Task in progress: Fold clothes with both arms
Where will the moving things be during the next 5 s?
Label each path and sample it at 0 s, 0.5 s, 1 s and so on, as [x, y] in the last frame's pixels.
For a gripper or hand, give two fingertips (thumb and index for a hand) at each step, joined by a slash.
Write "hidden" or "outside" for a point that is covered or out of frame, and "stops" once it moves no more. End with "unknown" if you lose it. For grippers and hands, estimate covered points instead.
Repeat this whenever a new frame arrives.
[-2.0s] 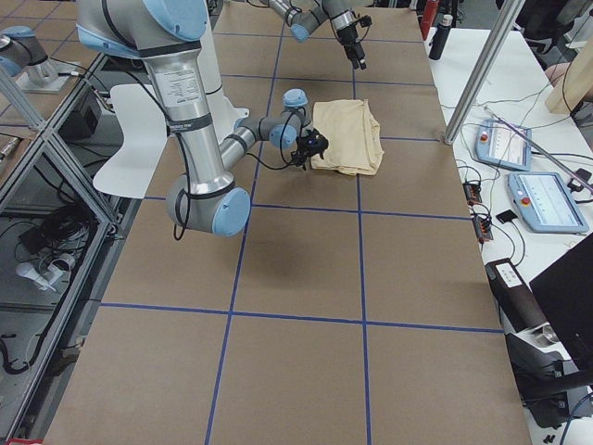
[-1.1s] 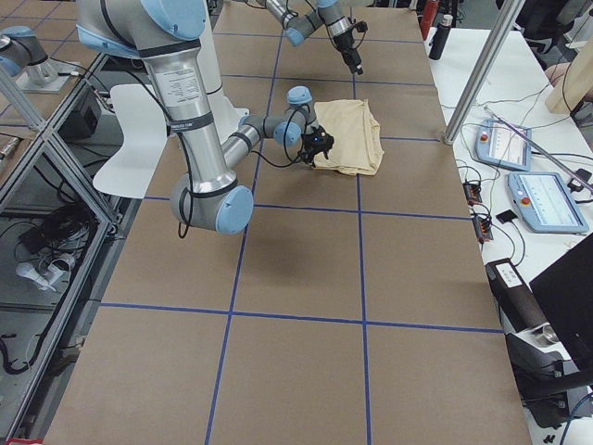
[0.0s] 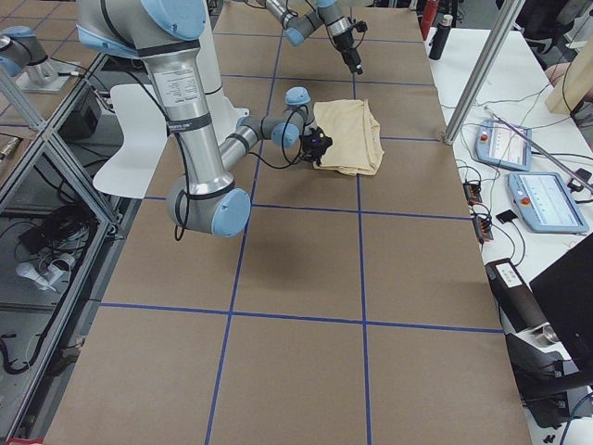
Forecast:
pale yellow garment: [346, 137] [321, 148] [305, 151] [290, 154] stops
robot's left gripper: [355, 73]/[361, 74] [353, 70]/[359, 70] [344, 67]/[350, 65] [319, 80]/[326, 82] [298, 96]/[302, 102] [295, 104]/[298, 110] [296, 109]/[299, 115] [297, 113]/[299, 118] [296, 114]/[299, 119] stops
robot's right gripper: [319, 165]/[318, 165] [283, 158]/[283, 158] [227, 149]/[224, 151] [235, 148]/[220, 158] [289, 139]/[273, 152] [312, 143]/[296, 157] [315, 147]/[299, 161] stops

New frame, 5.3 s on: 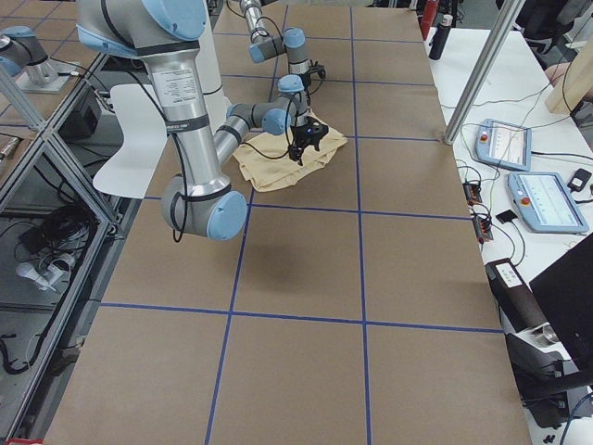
pale yellow garment: [289, 151] [317, 138] [323, 135] [327, 134] stops
robot's left gripper: [307, 114]/[307, 114] [355, 109]/[355, 109] [376, 101]/[377, 104] [366, 85]/[369, 89] [364, 82]/[367, 86] [364, 82]/[367, 86] [364, 82]/[367, 86] stops
robot's right gripper: [317, 152]/[301, 165] [317, 152]/[301, 165] [307, 141]/[291, 153] [288, 136]/[270, 147] [287, 136]/[269, 145] [289, 139]/[271, 147] [289, 141]/[272, 148] [286, 143]/[275, 148] [286, 143]/[276, 148] [284, 143]/[281, 144] [283, 143]/[282, 144]

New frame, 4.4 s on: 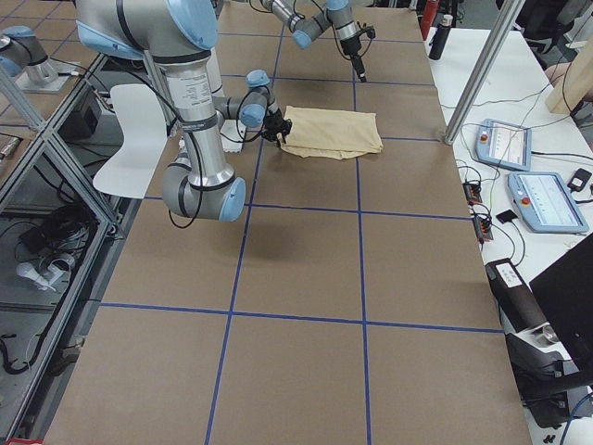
robot's left gripper: [361, 78]/[364, 82] [361, 79]/[364, 82] [359, 79]/[362, 82] [338, 78]/[342, 79] [305, 87]/[311, 87] [288, 95]/[296, 96] [283, 103]/[290, 106] [281, 107]/[287, 110] [280, 108]/[287, 111] [276, 111]/[283, 114] [272, 114]/[278, 117]
robot's right gripper: [285, 143]/[280, 145] [283, 143]/[282, 144] [281, 143]/[280, 143] [277, 146]/[276, 146] [273, 147]/[272, 148] stops

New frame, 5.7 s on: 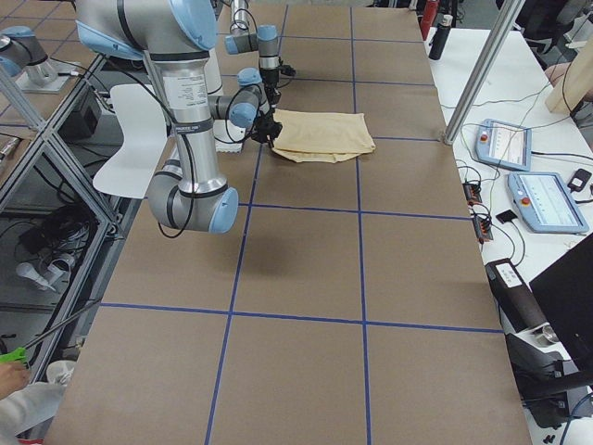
green-handled reacher tool: [44, 336] [63, 299] [81, 263] [95, 232] [89, 231] [82, 230] [87, 259] [88, 252] [87, 232] [90, 237] [94, 242]
hand on the left: [21, 363]/[29, 372] [38, 311]/[43, 321] [54, 259]/[58, 269] [68, 212]/[71, 223] [70, 191]/[75, 202] [72, 170]/[79, 181] [97, 187]/[95, 196] [110, 180]/[107, 189] [118, 163]/[117, 173] [117, 166]/[118, 175] [117, 169]/[118, 178]
hand on the right: outside outside outside outside outside [96, 191]/[106, 197] [106, 201]/[112, 208] [115, 188]/[118, 196] [123, 168]/[124, 177] stops
robot's left gripper: [273, 113]/[273, 114] [266, 98]/[266, 98] [280, 83]/[280, 83] [322, 90]/[323, 91] [343, 98]/[344, 99] [352, 101]/[354, 102] [357, 86]/[363, 88] [351, 63]/[349, 68] [344, 24]/[337, 31] [339, 0]/[331, 7] outside
robot's right gripper: [272, 147]/[271, 147] [268, 136]/[267, 136] [283, 125]/[281, 126] [321, 128]/[319, 129] [342, 141]/[341, 141] [363, 136]/[355, 141] [383, 126]/[366, 138] [391, 158]/[379, 175] [390, 211]/[389, 235] [370, 264]/[375, 293] [353, 280]/[358, 313]

